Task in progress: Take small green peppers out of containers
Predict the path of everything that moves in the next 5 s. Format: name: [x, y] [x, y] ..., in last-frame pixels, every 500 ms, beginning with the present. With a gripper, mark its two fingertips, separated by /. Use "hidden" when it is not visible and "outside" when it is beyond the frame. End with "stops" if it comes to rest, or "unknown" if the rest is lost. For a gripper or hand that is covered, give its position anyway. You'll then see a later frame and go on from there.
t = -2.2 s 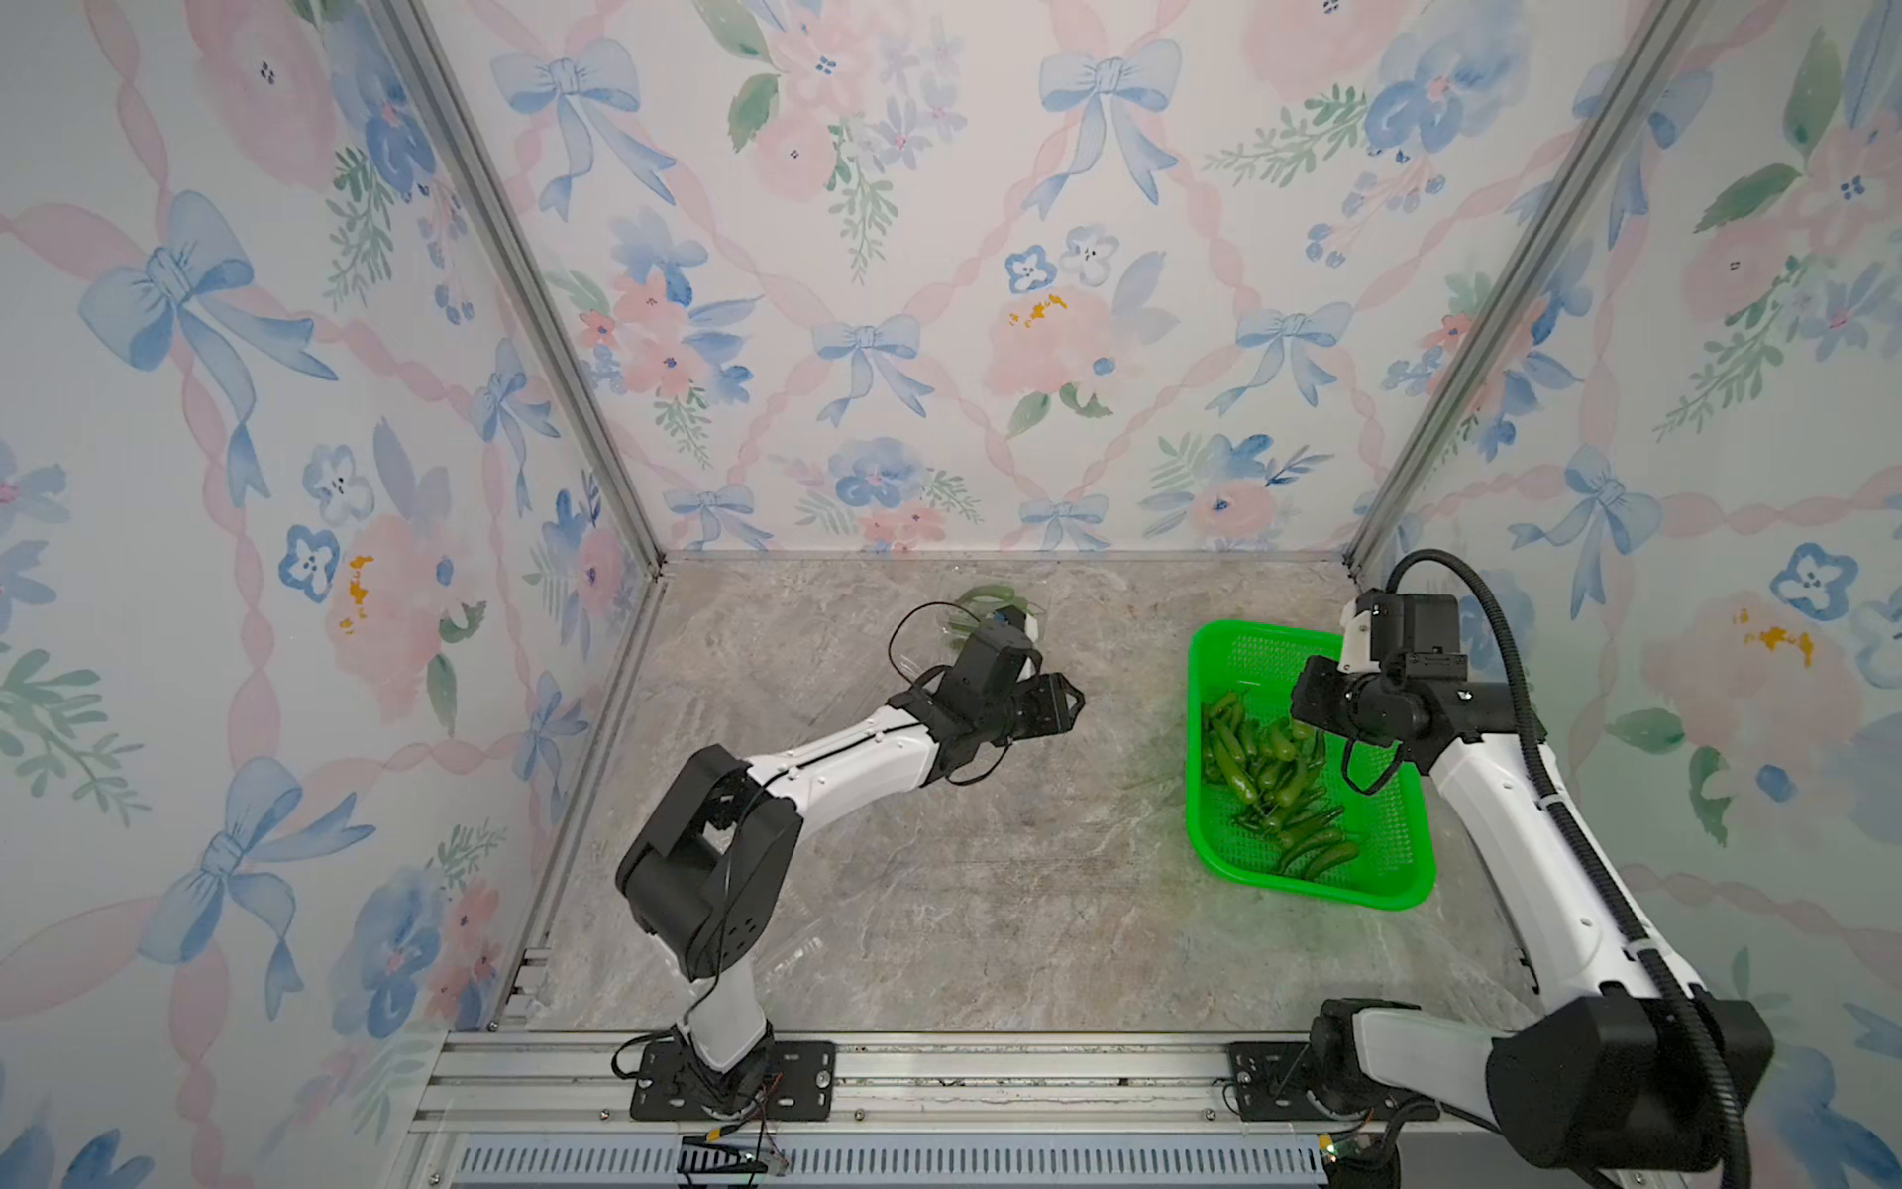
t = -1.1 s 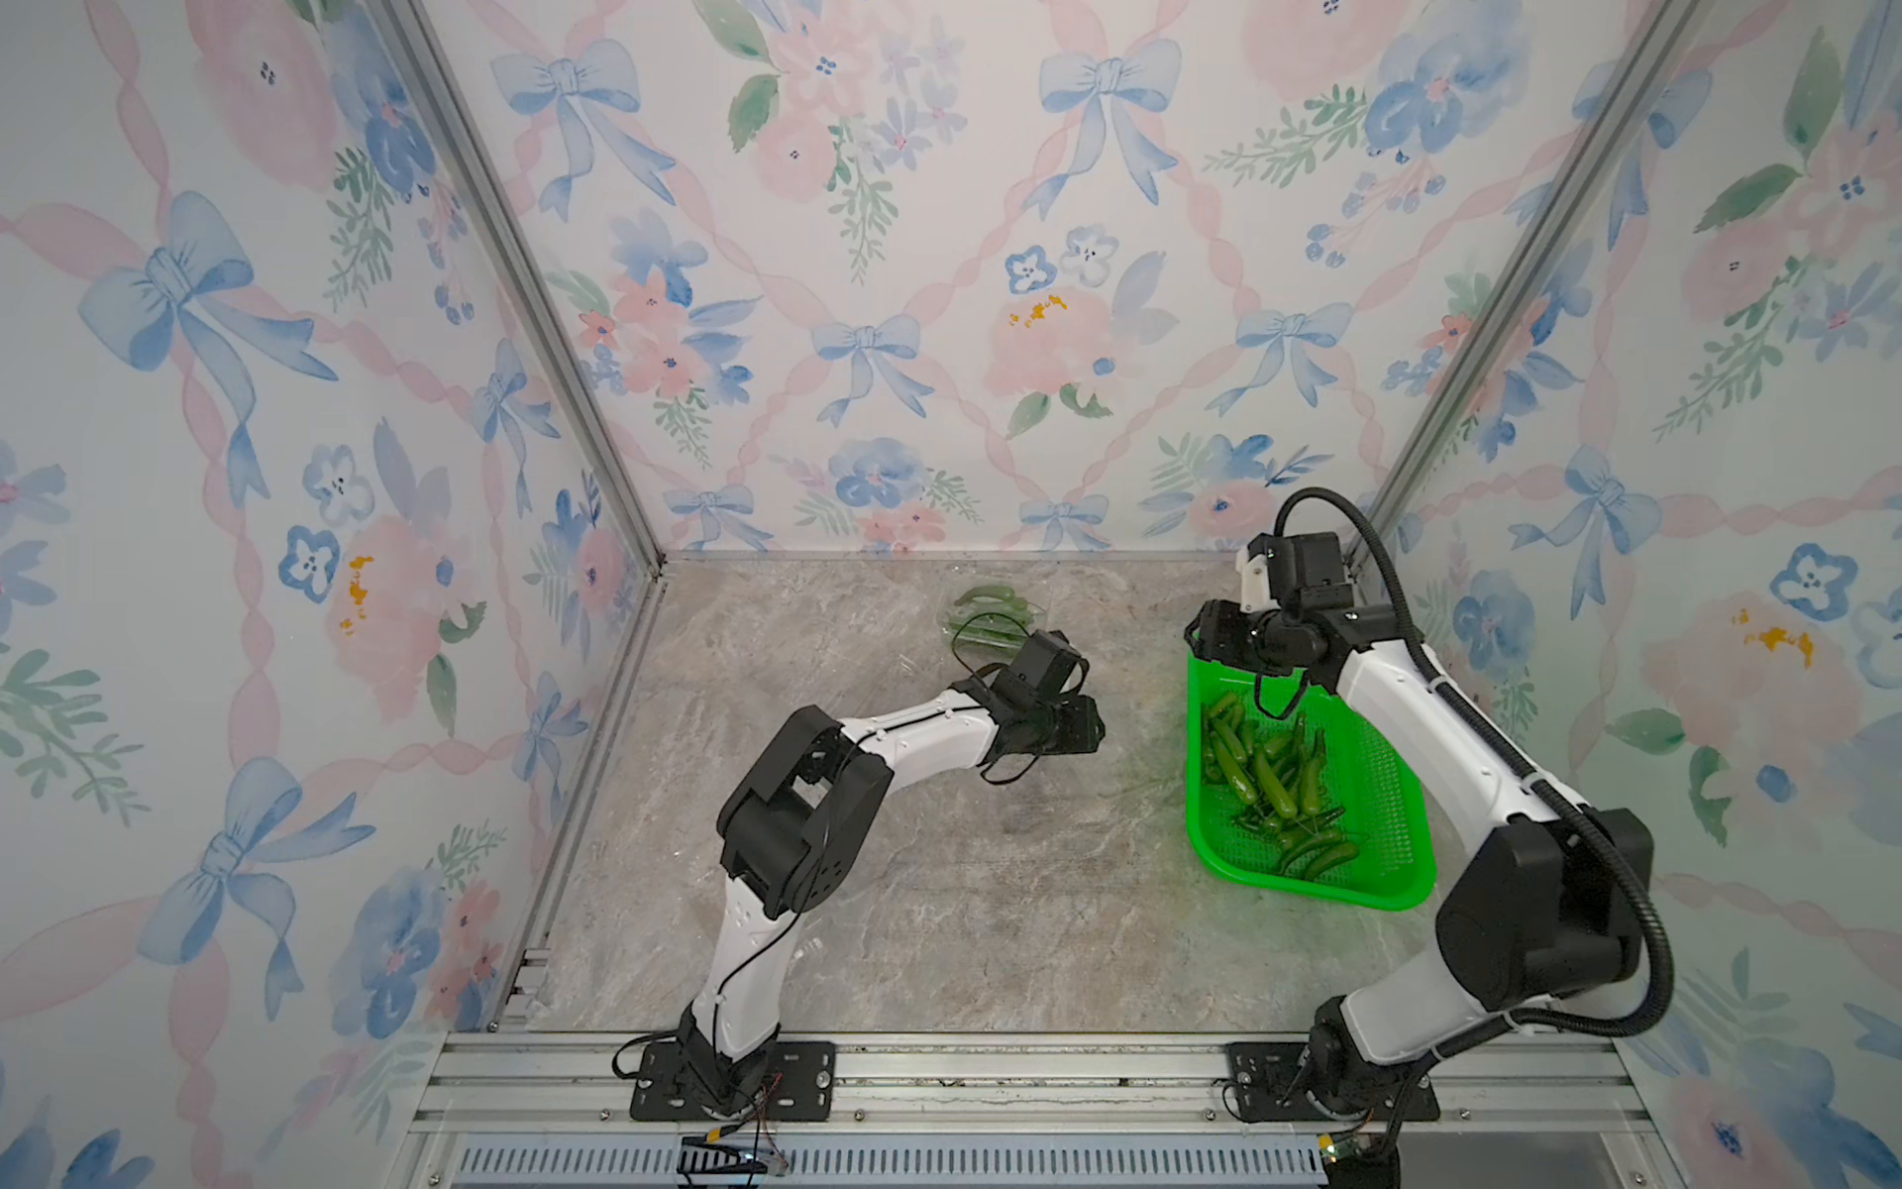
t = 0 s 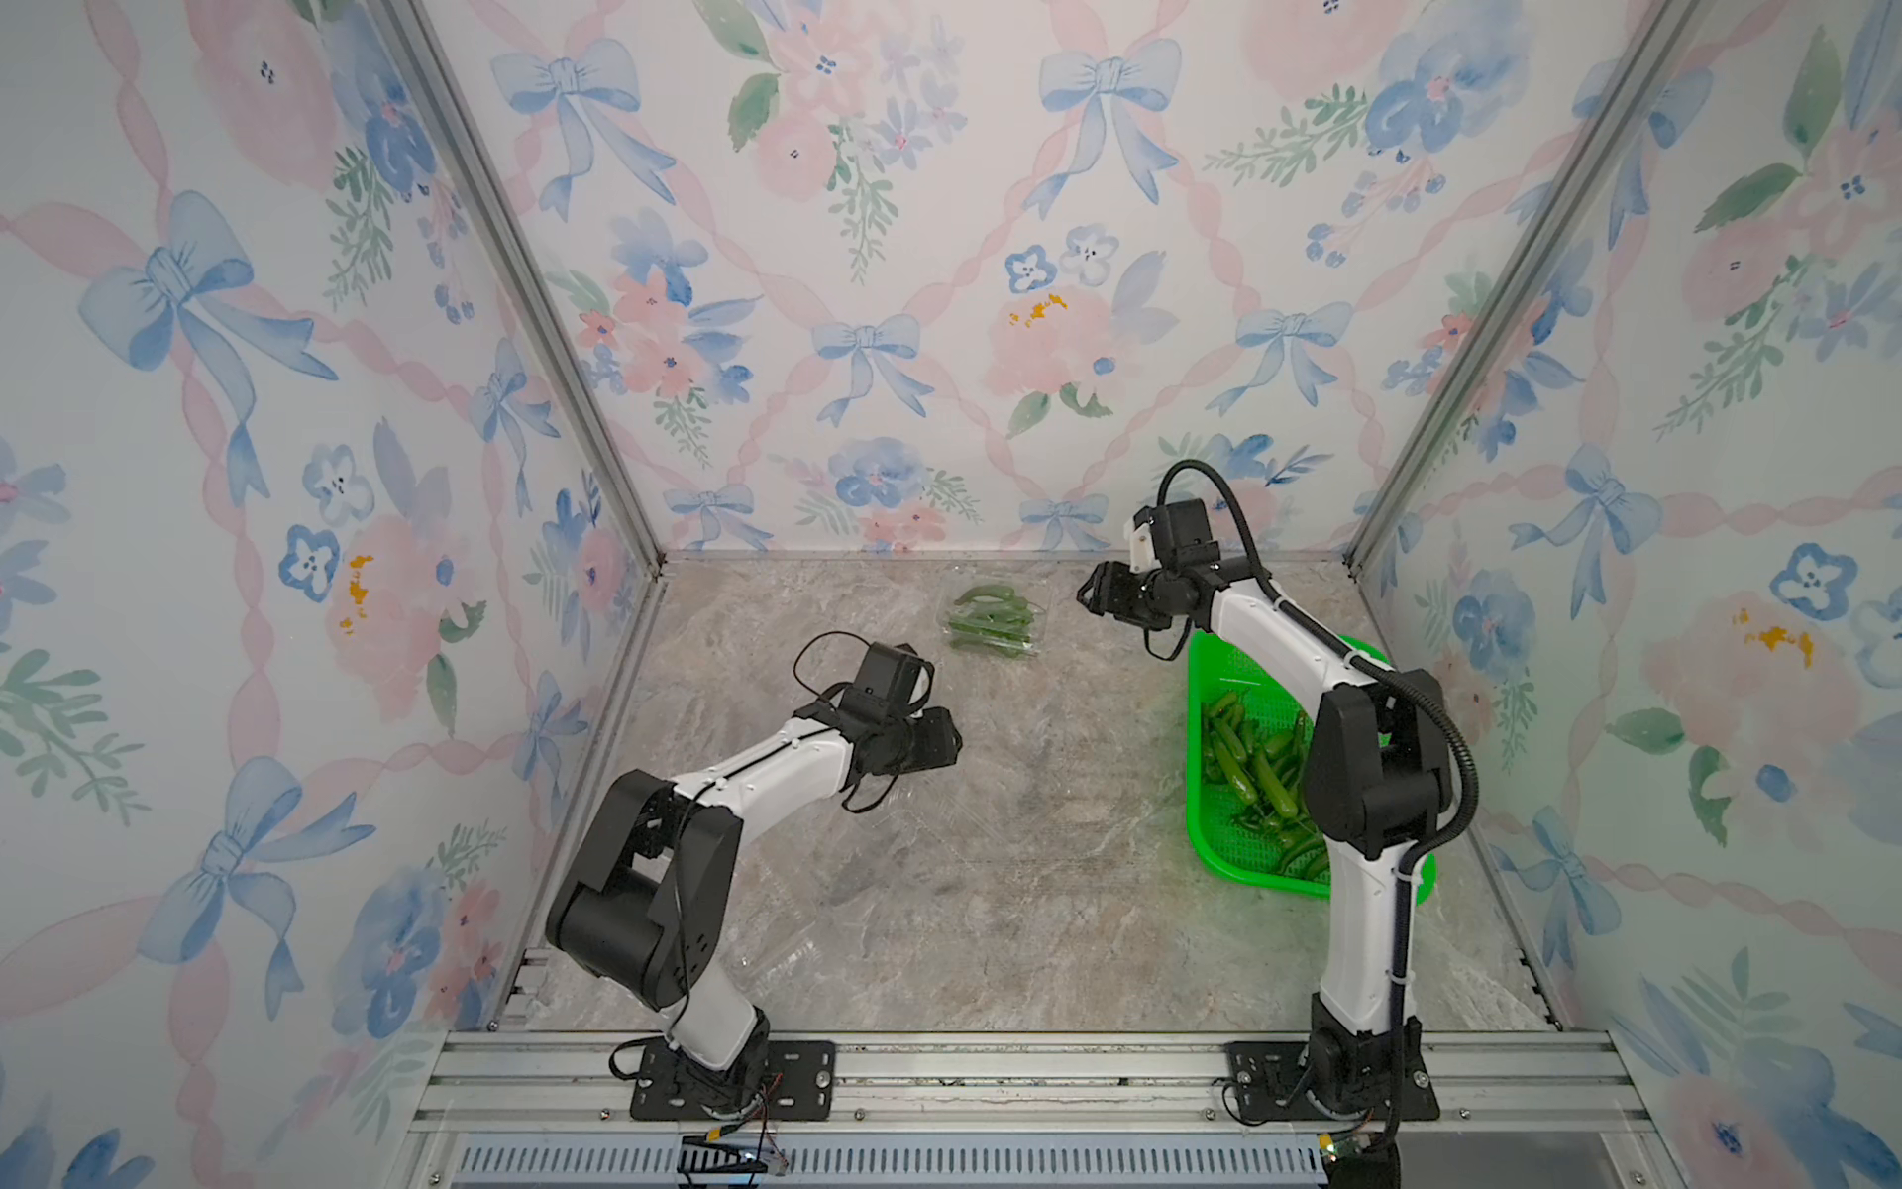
clear plastic clamshell container: [990, 621] [990, 621] [990, 621] [996, 618] [1035, 672] [1067, 716] [1070, 743] [1064, 743] [1064, 743] [1065, 735] [1067, 713]
small green pepper: [990, 609] [990, 609] [990, 609] [996, 615] [1035, 669] [1067, 716] [1073, 734] [1064, 731] [1064, 733] [1063, 727] [1061, 707]
small green pepper: [990, 633] [990, 633] [990, 633] [996, 636] [1036, 685] [1073, 737] [1085, 755] [1076, 758] [1078, 758] [1082, 746] [1091, 716]
small green pepper: [993, 621] [993, 621] [993, 621] [999, 624] [1038, 675] [1073, 722] [1079, 740] [1070, 740] [1070, 742] [1072, 733] [1076, 707]
small green pepper: [990, 597] [990, 597] [990, 597] [999, 603] [1034, 657] [1061, 704] [1058, 725] [1052, 719] stops
robot's left gripper: [932, 749]/[961, 743] [935, 638]/[964, 628] [921, 584]/[947, 570] [955, 598]/[976, 585] [993, 652]/[1017, 642] [1015, 710]/[1041, 703] [991, 732]/[1021, 726] [989, 667]/[1016, 658] [1009, 686]/[1034, 678] [1008, 719]/[1031, 712] [1005, 734]/[1028, 727]
robot's right gripper: [1079, 595]/[1114, 605] [1060, 584]/[1089, 604] [1044, 585]/[1067, 609] [1027, 589]/[1048, 611] [1069, 654]/[1090, 671] [1100, 681]/[1133, 698] [1099, 646]/[1138, 658] [1102, 738]/[1141, 757] [1079, 749]/[1115, 778] [1096, 705]/[1128, 739] [1078, 658]/[1112, 688]

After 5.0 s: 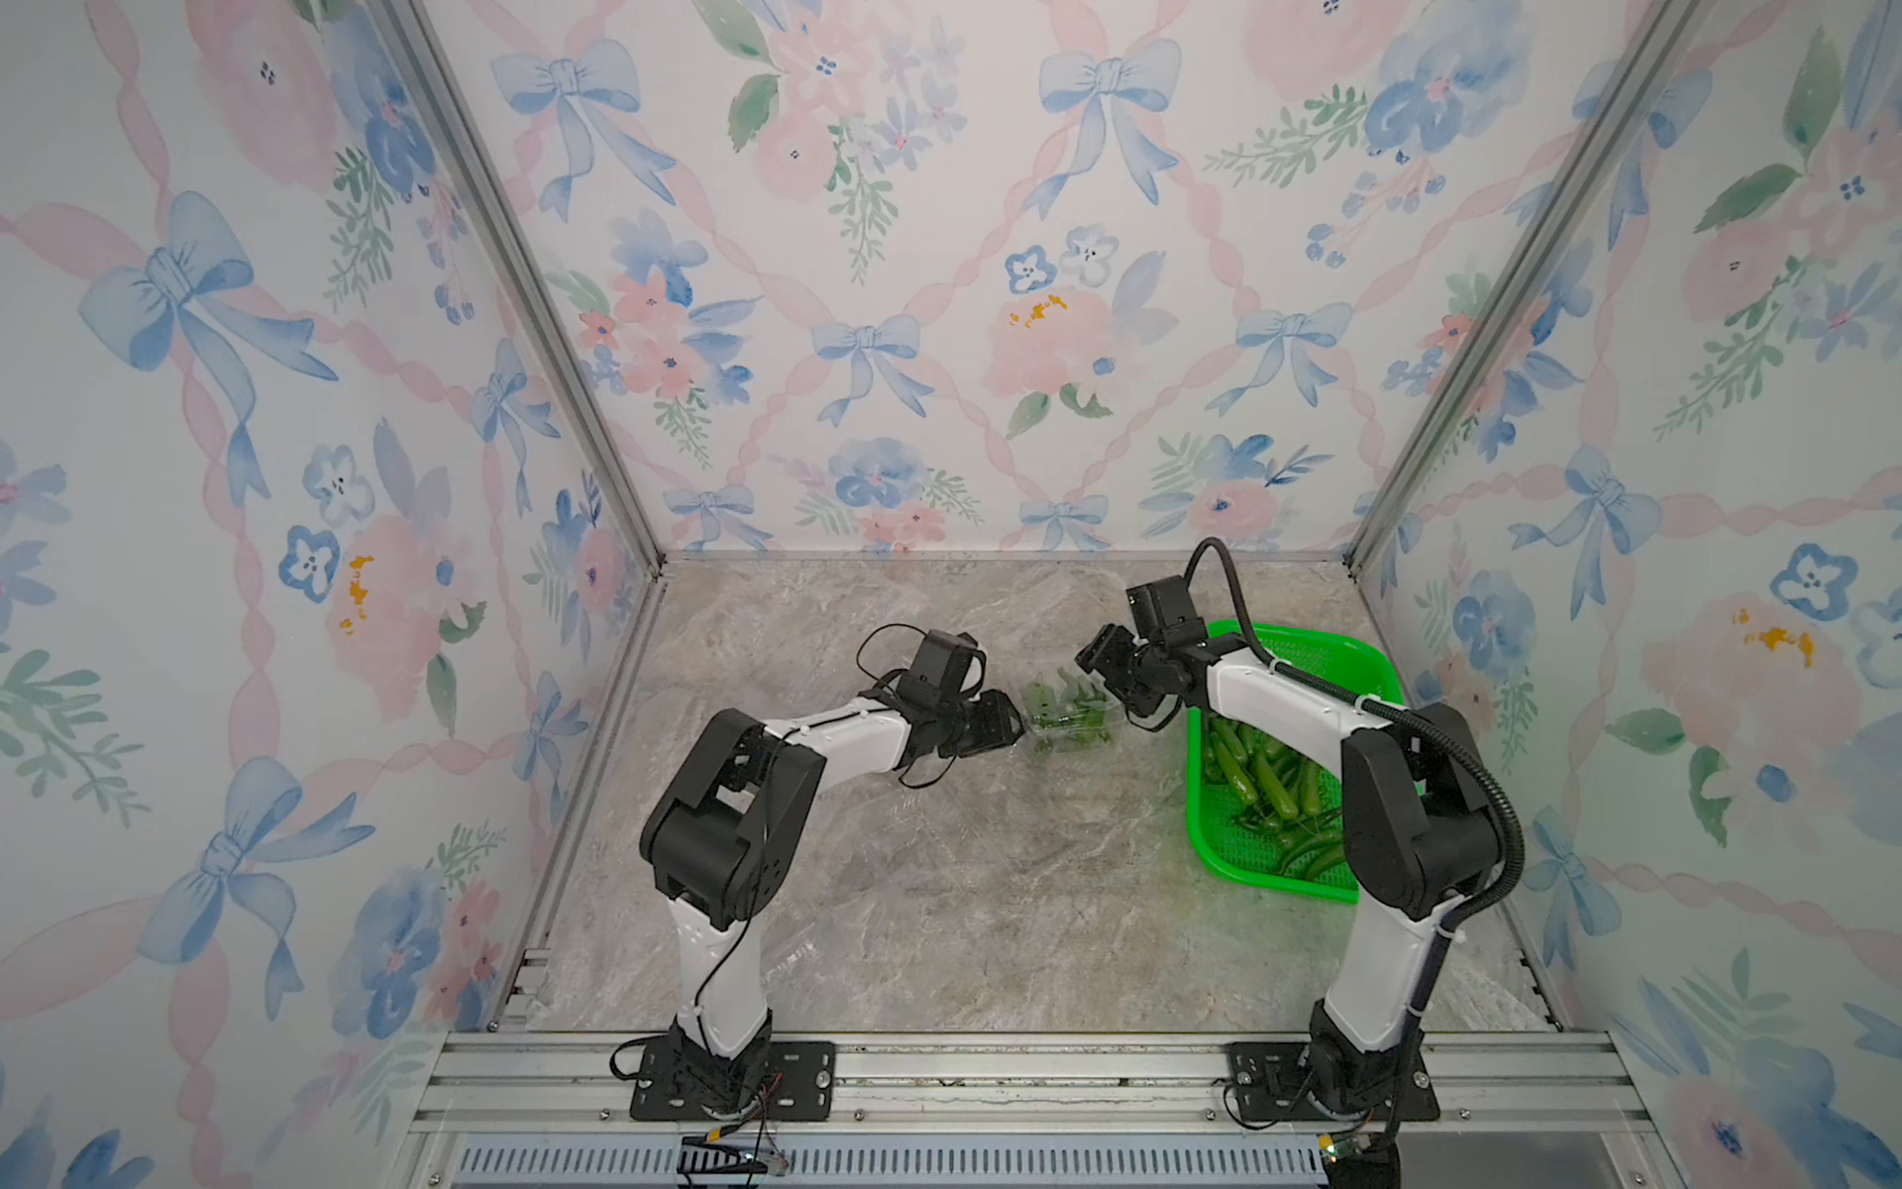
robot's left gripper: [1005, 734]/[1028, 727] [1008, 739]/[1031, 733] [981, 742]/[1006, 733] [969, 709]/[994, 698] [977, 712]/[997, 704] [1005, 724]/[1025, 716] [1009, 724]/[1028, 715] [1014, 721]/[1032, 711] [1024, 714]/[1035, 707] stops
robot's right gripper: [1078, 658]/[1112, 688] [1081, 678]/[1124, 701] [1092, 677]/[1142, 692] [1086, 661]/[1133, 674] [1077, 658]/[1123, 669] [1074, 658]/[1119, 669] [1071, 667]/[1114, 679] [1067, 667]/[1108, 679] [1062, 667]/[1100, 677] [1096, 664]/[1145, 668] [1036, 709]/[1083, 696]

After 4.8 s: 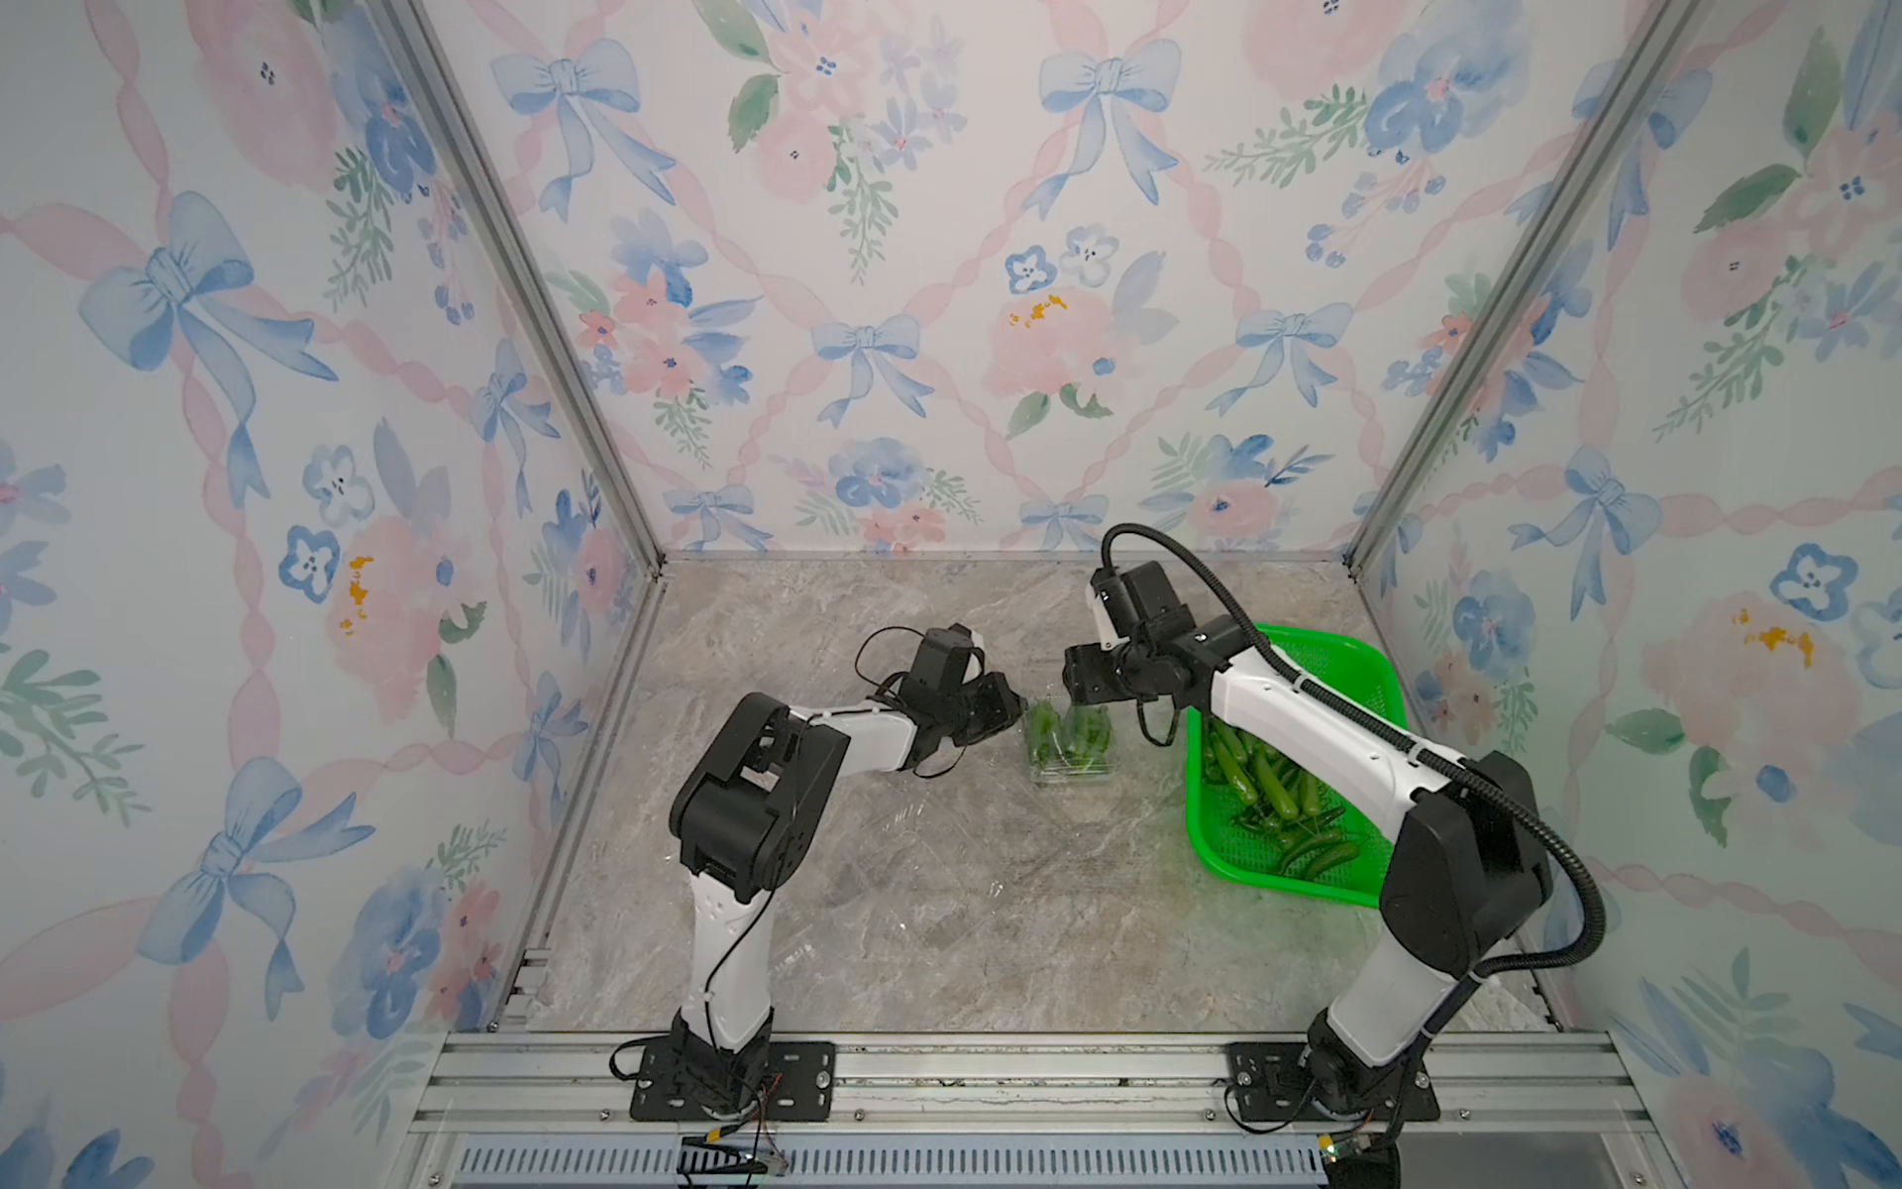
robot's right gripper: [1066, 677]/[1115, 670] [1020, 738]/[1065, 724] [1026, 743]/[1066, 732] [1032, 739]/[1059, 731] [1051, 729]/[1054, 729] [1061, 723]/[1062, 723] [1083, 710]/[1084, 709] [1089, 712]/[1091, 711] [1095, 701]/[1096, 701] [1105, 668]/[1144, 667] [1130, 649]/[1175, 655]

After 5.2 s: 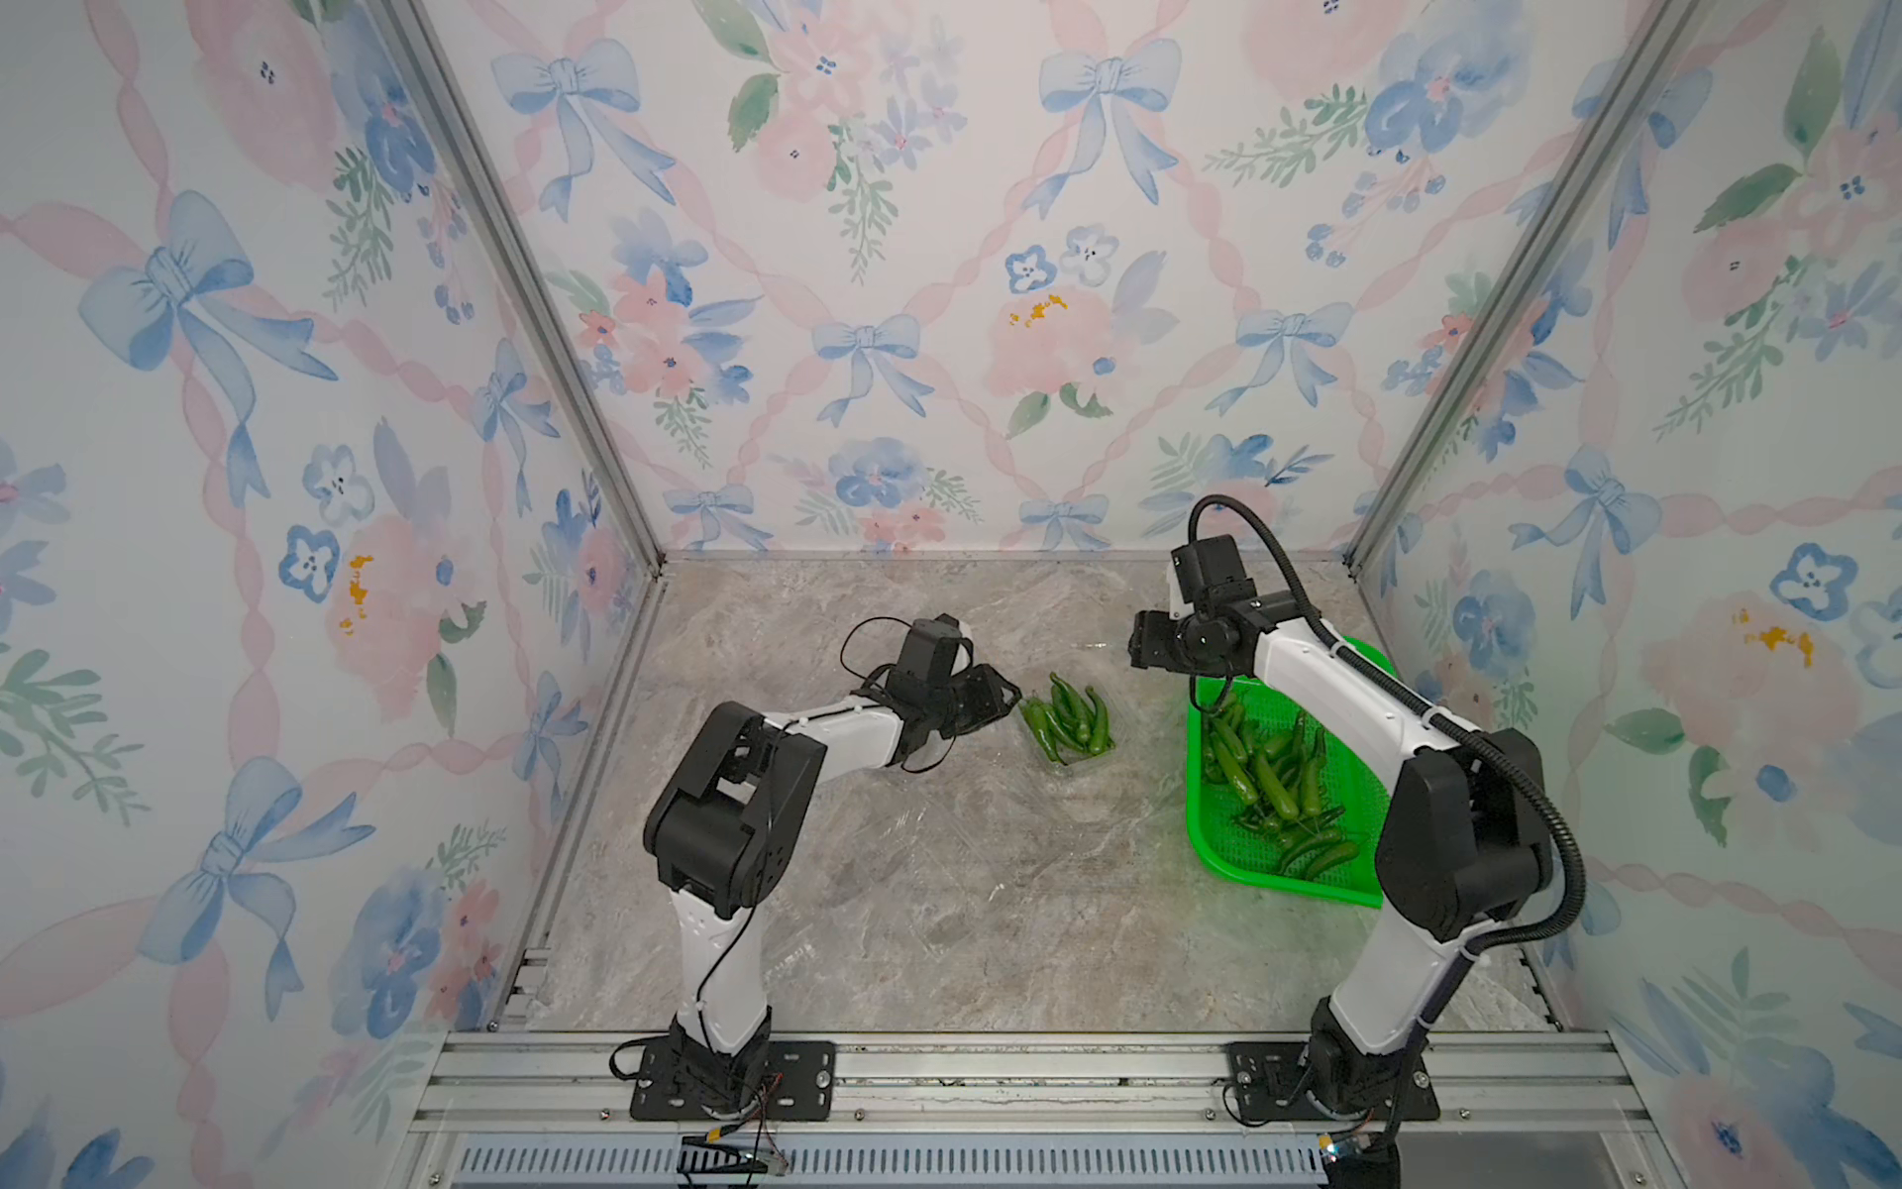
small green pepper: [1052, 725] [1052, 725] [1052, 725] [1052, 731] [1052, 731] [1052, 736] [1058, 719] [1156, 710] [1284, 761] stops
robot's left gripper: [1005, 703]/[1020, 695] [983, 692]/[1001, 682] [957, 722]/[978, 712] [945, 732]/[966, 722] [944, 731]/[965, 721] [946, 730]/[967, 720] [946, 726]/[967, 717] [986, 690]/[1007, 682] [1075, 709]/[1099, 705] [1065, 709]/[1090, 704] [986, 704]/[1010, 696]
robot's right gripper: [1134, 646]/[1181, 652] [1178, 615]/[1229, 622] [1037, 698]/[1066, 695] [1019, 703]/[1047, 700] [1017, 715]/[1049, 710] [1030, 718]/[1042, 716] [1034, 679]/[1046, 678] [1133, 661]/[1146, 662] [1282, 722]/[1295, 728] [1249, 716]/[1289, 730] [1076, 675]/[1107, 673]

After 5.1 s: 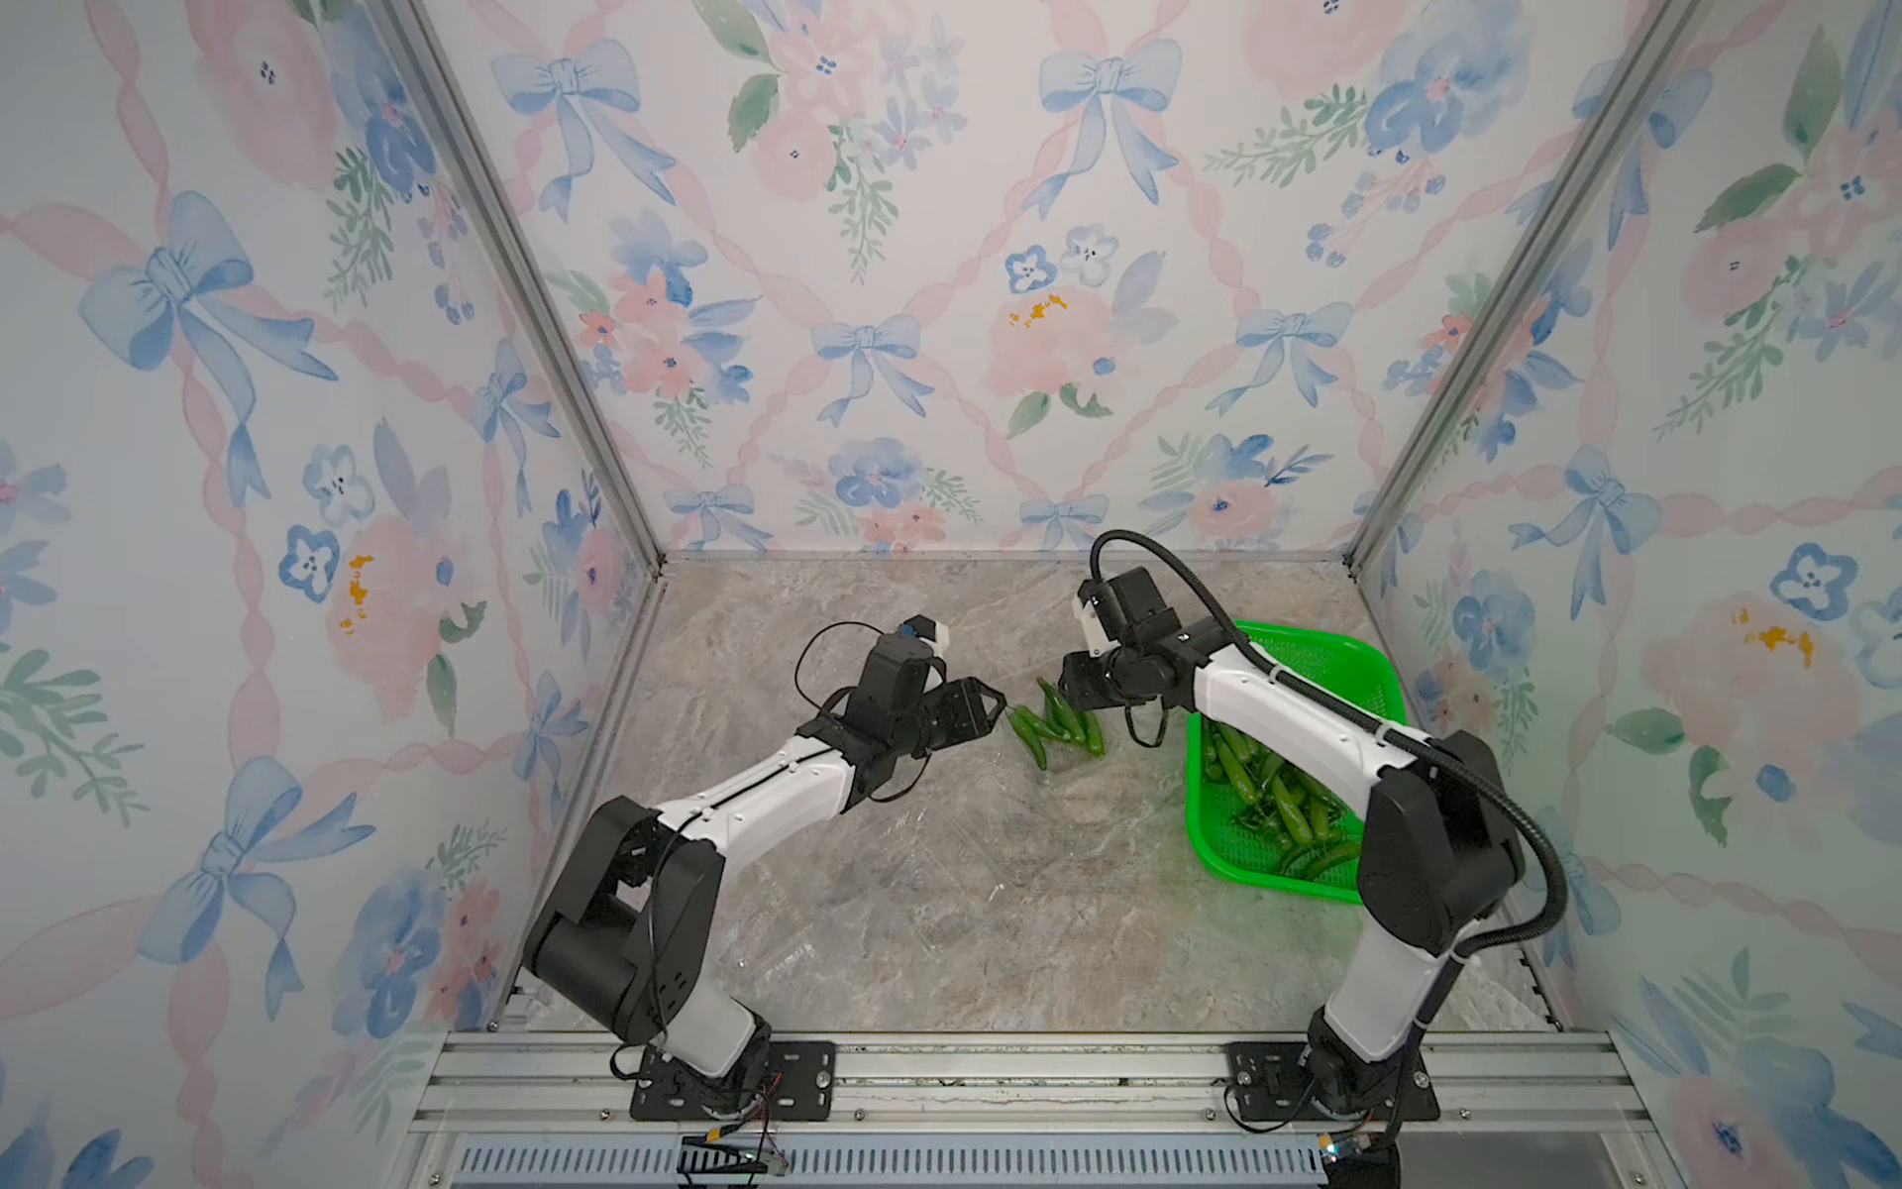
small green pepper: [1091, 725] [1091, 725] [1091, 725] [1088, 728] [1082, 722] [1097, 687] [1111, 652] [1251, 639] [1266, 765] [1269, 800] [1269, 803]
robot's left gripper: [979, 709]/[1004, 701] [971, 714]/[996, 705] [973, 719]/[997, 710] [973, 720]/[997, 711] [976, 718]/[999, 709] [976, 719]/[1000, 711] [987, 701]/[1010, 693] [1095, 676]/[1119, 672] [1163, 724]/[1190, 724] [1137, 746]/[1163, 746] [1013, 719]/[1039, 713]
robot's right gripper: [1064, 685]/[1092, 682] [1053, 689]/[1077, 685] [1054, 696]/[1074, 693] [1051, 713]/[1072, 710] [1054, 717]/[1068, 715] [1058, 701]/[1069, 699] [1084, 676]/[1095, 675] [1229, 659]/[1241, 661] [1254, 769]/[1267, 773] [1246, 772]/[1281, 785] [1105, 702]/[1130, 702]

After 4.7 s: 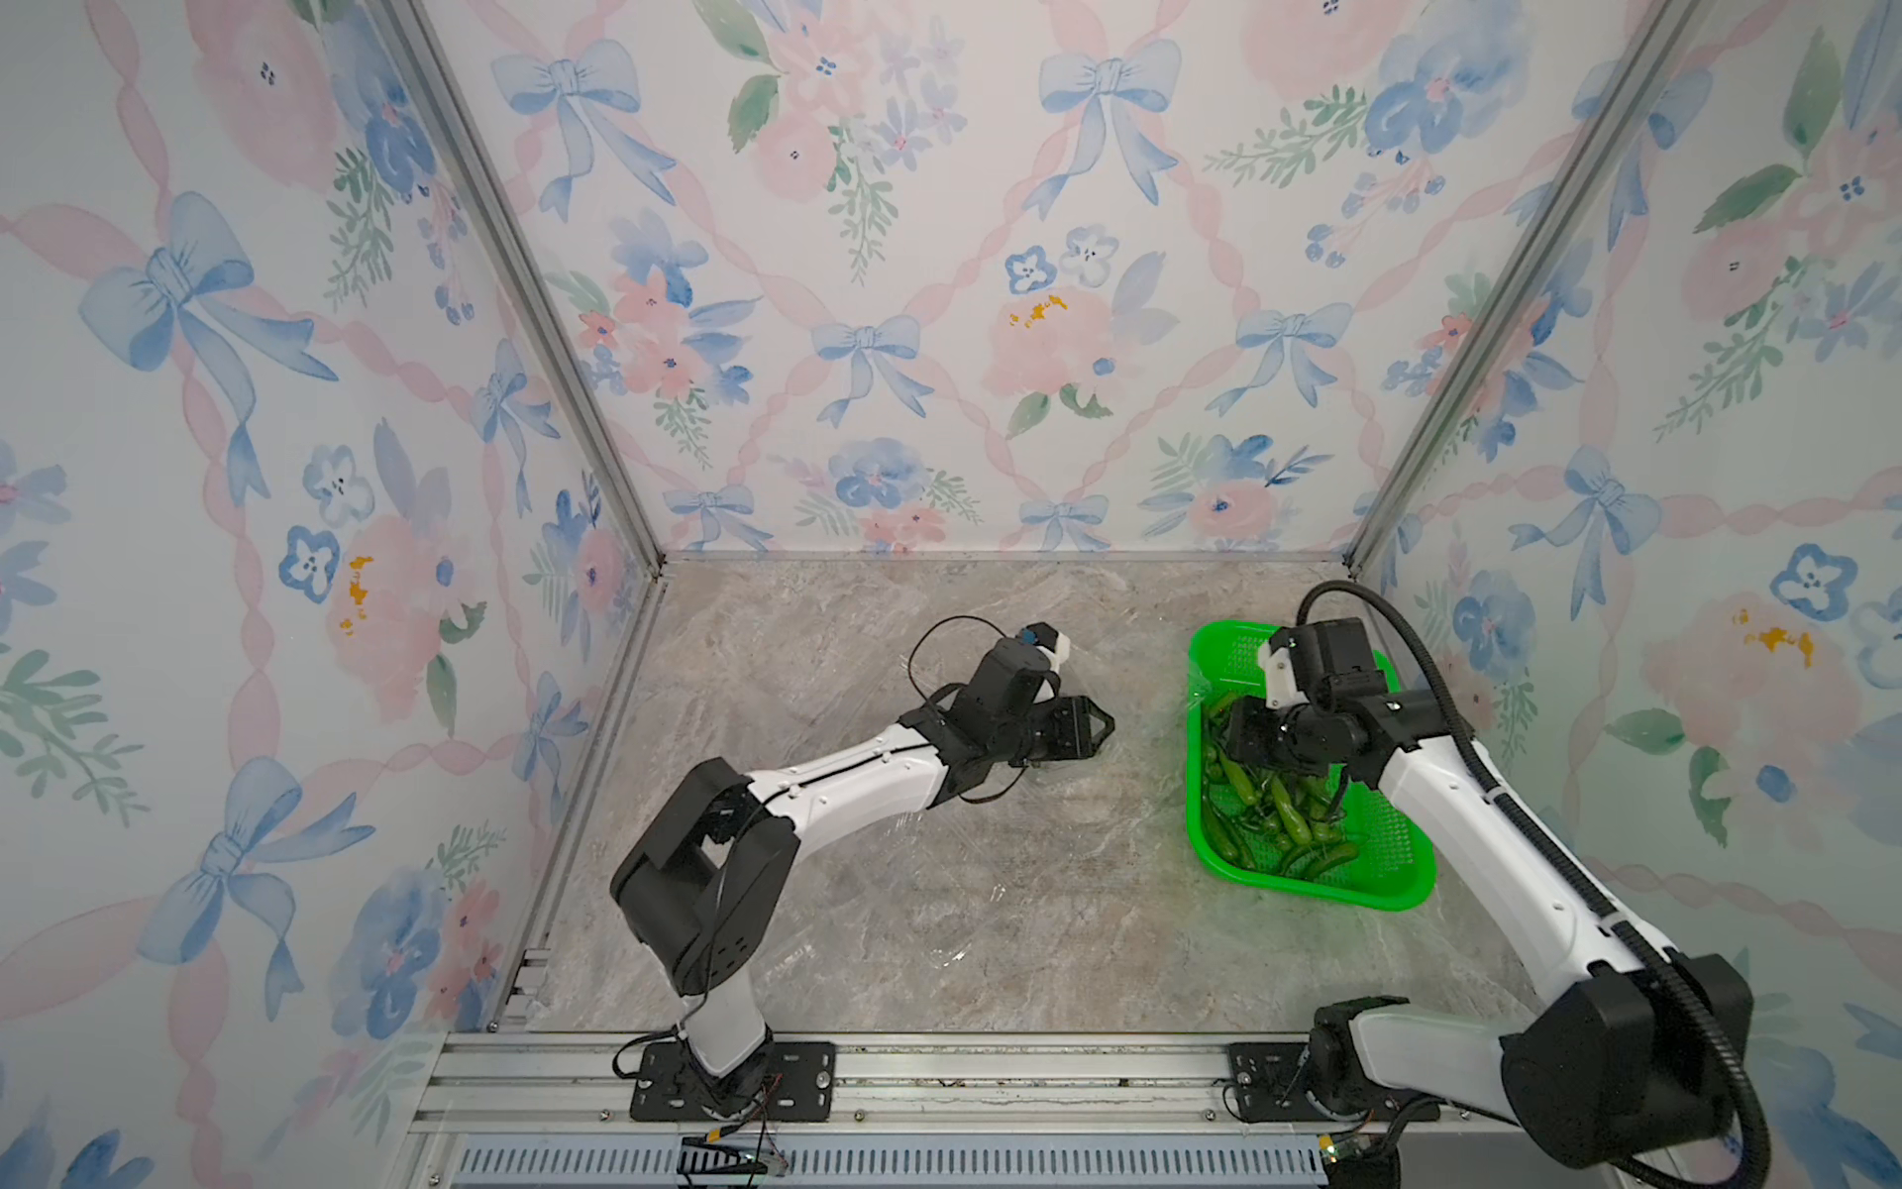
small green pepper: hidden [1055, 716] [1055, 716] [1055, 716] [1055, 716] [1055, 716] [1128, 687] [1201, 657] [1249, 725] [1286, 781] [1281, 791]
robot's left gripper: [1086, 727]/[1113, 725] [987, 725]/[1013, 719] [964, 727]/[990, 719] [965, 727]/[990, 719] [966, 729]/[991, 721] [968, 730]/[993, 722] [982, 700]/[1006, 692] [1057, 669]/[1083, 665] [1164, 710]/[1192, 711] [1170, 744]/[1198, 746] [1048, 724]/[1075, 722]
robot's right gripper: [1215, 737]/[1248, 745] [1066, 686]/[1090, 687] [1041, 696]/[1062, 696] [1039, 702]/[1059, 702] [1040, 713]/[1057, 713] [1045, 713]/[1056, 713] [1063, 686]/[1076, 686] [1189, 657]/[1202, 660] [1307, 743]/[1320, 750] [1284, 760]/[1313, 774] [1171, 710]/[1198, 713]

